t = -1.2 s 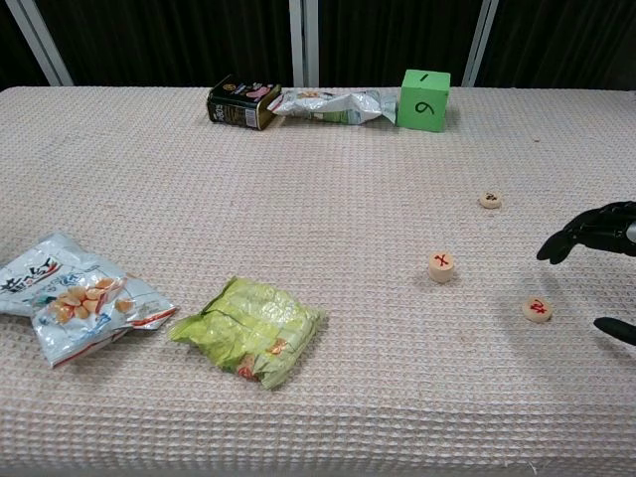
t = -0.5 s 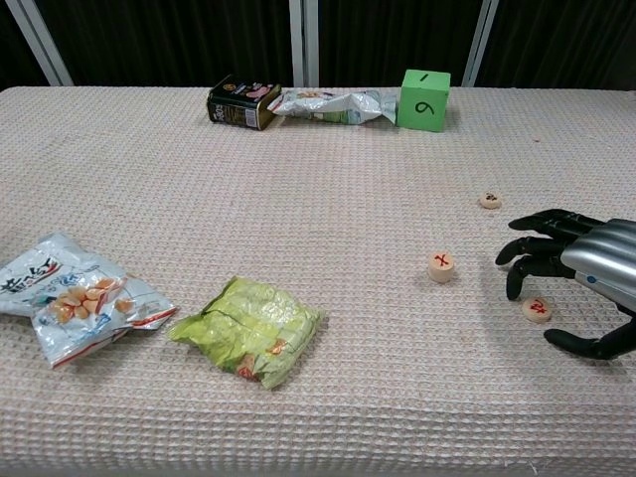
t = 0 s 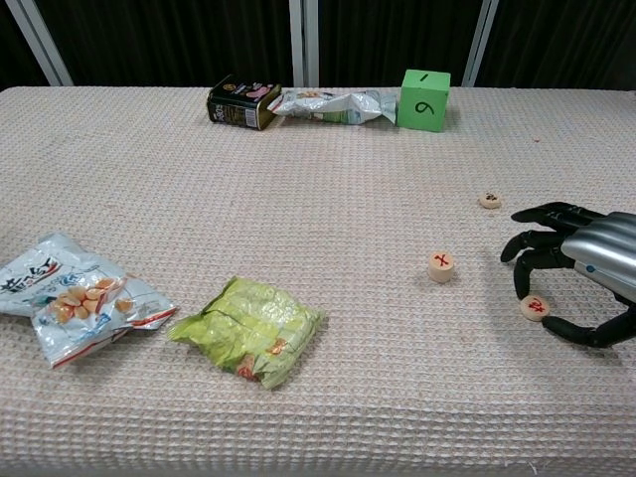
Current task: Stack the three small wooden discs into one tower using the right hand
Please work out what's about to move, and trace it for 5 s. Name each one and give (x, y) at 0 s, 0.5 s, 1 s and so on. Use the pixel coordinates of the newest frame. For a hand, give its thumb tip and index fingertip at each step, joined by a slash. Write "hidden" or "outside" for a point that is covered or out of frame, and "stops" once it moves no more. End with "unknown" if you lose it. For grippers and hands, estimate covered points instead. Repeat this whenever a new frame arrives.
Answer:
wooden disc with red character: (535, 307) (499, 257) (452, 249) (447, 255) (443, 256) hidden hidden hidden (443, 253) stops
right robot hand: (544, 321)/(523, 297) (509, 270)/(487, 247) (462, 261)/(440, 240) (457, 266)/(434, 245) (455, 266)/(427, 243) (459, 277)/(422, 252) (464, 302)/(425, 282) (476, 303)/(436, 283) (484, 300)/(444, 280) (507, 260)/(469, 239) (524, 203)/(495, 180)

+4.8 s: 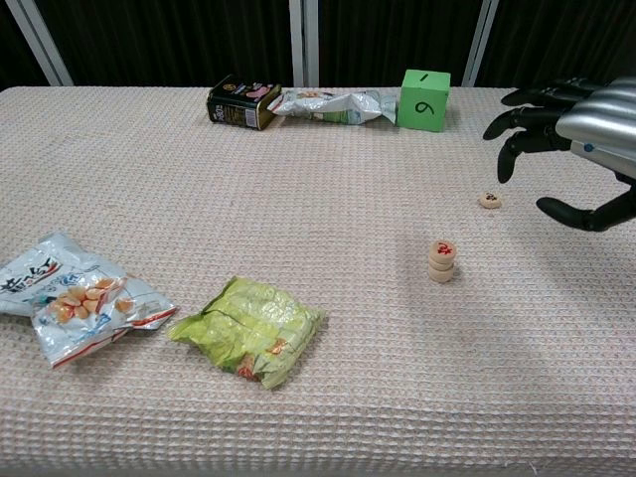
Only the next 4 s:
wooden disc with black character: (490, 200) (490, 200) (490, 200) (489, 198) (478, 218) (456, 237) (450, 242) stops
right robot hand: (539, 203)/(503, 181) (501, 203)/(483, 180) (496, 207)/(483, 190) (494, 204)/(485, 188) (487, 226)/(470, 207) (467, 246)/(448, 227) (462, 250)/(440, 231) (469, 246)/(441, 223) (477, 238)/(444, 208)

